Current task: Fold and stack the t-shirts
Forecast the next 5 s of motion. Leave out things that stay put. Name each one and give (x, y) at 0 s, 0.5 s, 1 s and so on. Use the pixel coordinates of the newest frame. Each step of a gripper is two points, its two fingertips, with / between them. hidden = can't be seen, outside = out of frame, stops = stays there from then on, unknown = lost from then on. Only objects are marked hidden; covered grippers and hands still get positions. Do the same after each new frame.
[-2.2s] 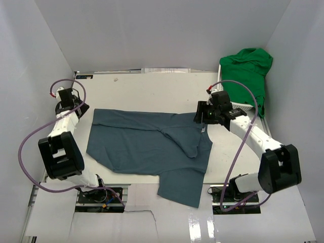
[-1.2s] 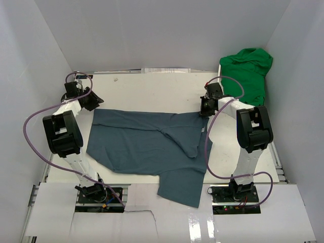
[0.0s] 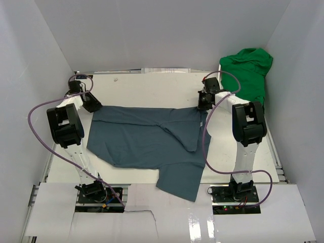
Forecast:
dark blue-grey t-shirt: (154, 143) (156, 131) stops
robot's left gripper: (97, 109)/(101, 105) (95, 107)/(98, 103) (94, 102)/(97, 98) (99, 78)/(105, 74) (131, 83)/(137, 81) (145, 91)/(150, 89) (154, 99)/(159, 96) (157, 99)/(161, 97) (157, 106)/(162, 103) stops
robot's right gripper: (199, 109)/(199, 109) (197, 94)/(197, 94) (196, 96)/(199, 96) (197, 91)/(204, 92) (197, 92)/(209, 94) (190, 113)/(201, 112) (175, 126)/(184, 122) (169, 123)/(177, 119) (164, 123)/(172, 120) (165, 120)/(173, 116) (168, 116)/(174, 113)

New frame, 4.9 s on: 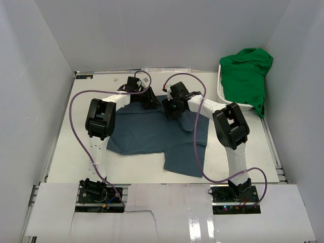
robot's right gripper: (167, 117)/(174, 114) (173, 113)/(173, 113) (167, 110)/(167, 110) (158, 123)/(162, 123) (166, 123)/(176, 121) (187, 135)/(196, 136) (190, 131)/(197, 133) (187, 132)/(194, 135) (185, 129)/(191, 133) (185, 126)/(190, 129) (186, 128)/(190, 130)

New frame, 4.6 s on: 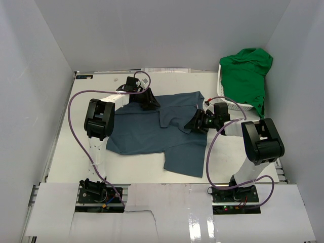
robot's left gripper: (155, 109)/(160, 106) (155, 109)/(160, 106) (155, 109)/(160, 106) (155, 109)/(159, 106) (155, 109)/(159, 106) (155, 109)/(159, 107) (153, 101)/(158, 98) (155, 113)/(158, 111) (166, 116)/(168, 114) (167, 125)/(170, 124) (159, 131)/(163, 131)
robot's right gripper: (185, 126)/(190, 130) (186, 129)/(189, 130) (187, 130)/(187, 130) (188, 131)/(188, 131) (192, 130)/(192, 130) (196, 129)/(200, 132) (199, 118)/(207, 120) (197, 116)/(197, 116) (190, 119)/(190, 119) stops

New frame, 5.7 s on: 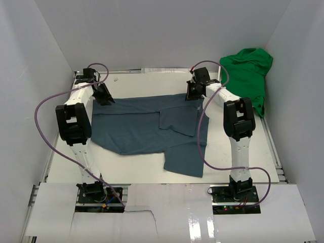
dark blue-grey t-shirt: (155, 129) (156, 127) (157, 123) stops
robot's left gripper: (111, 104)/(114, 102) (111, 107)/(115, 105) (115, 100)/(118, 98) (114, 102)/(119, 98) (109, 114)/(115, 111) (109, 118)/(115, 114) (108, 116)/(114, 112) (108, 116)/(113, 112) (109, 124)/(115, 120) (108, 128)/(114, 123) (107, 122)/(113, 118)
robot's right gripper: (186, 99)/(186, 99) (188, 101)/(188, 101) (194, 94)/(194, 94) (193, 85)/(201, 87) (190, 123)/(199, 125) (195, 158)/(203, 162) (193, 165)/(199, 170) (193, 167)/(196, 169) (197, 169)/(197, 169) stops

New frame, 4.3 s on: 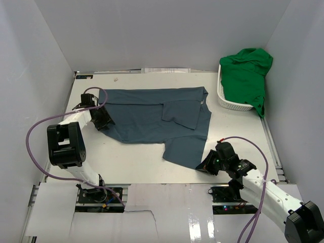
dark blue-grey t-shirt: (157, 121) (157, 121) (157, 121) (157, 121) (157, 120) (157, 119) (156, 116) (154, 111) (153, 109) stops
robot's left gripper: (108, 128)/(114, 123) (107, 124)/(113, 120) (108, 123)/(114, 120) (111, 123)/(112, 122) (113, 123)/(113, 123) (113, 116)/(113, 116) (101, 116)/(101, 116) (98, 117)/(98, 117) (96, 109)/(96, 109) stops
robot's right gripper: (197, 169)/(197, 169) (197, 169)/(197, 169) (197, 169)/(197, 169) (197, 169)/(197, 169) (198, 167)/(198, 167) (199, 157)/(199, 157) (198, 130)/(198, 130) (201, 109)/(201, 109) (202, 97)/(202, 97) (200, 91)/(200, 91) (197, 83)/(197, 83)

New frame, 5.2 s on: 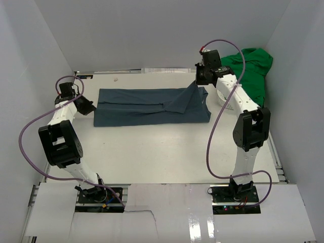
robot's left gripper: (95, 108)/(95, 108) (94, 105)/(94, 105) (94, 103)/(94, 103) (93, 101)/(93, 101) (94, 102)/(94, 102) (95, 105)/(95, 105) (96, 105)/(96, 105) (89, 91)/(90, 89) (132, 83)/(132, 83) (146, 108)/(146, 108) (157, 110)/(157, 110)
robot's right gripper: (197, 83)/(197, 83) (196, 83)/(196, 83) (195, 80)/(195, 80) (194, 77)/(194, 77) (191, 79)/(191, 79) (190, 80)/(190, 80) (189, 77)/(189, 77) (186, 72)/(193, 73) (178, 99)/(184, 99) (175, 108)/(181, 106) (175, 109)/(181, 107)

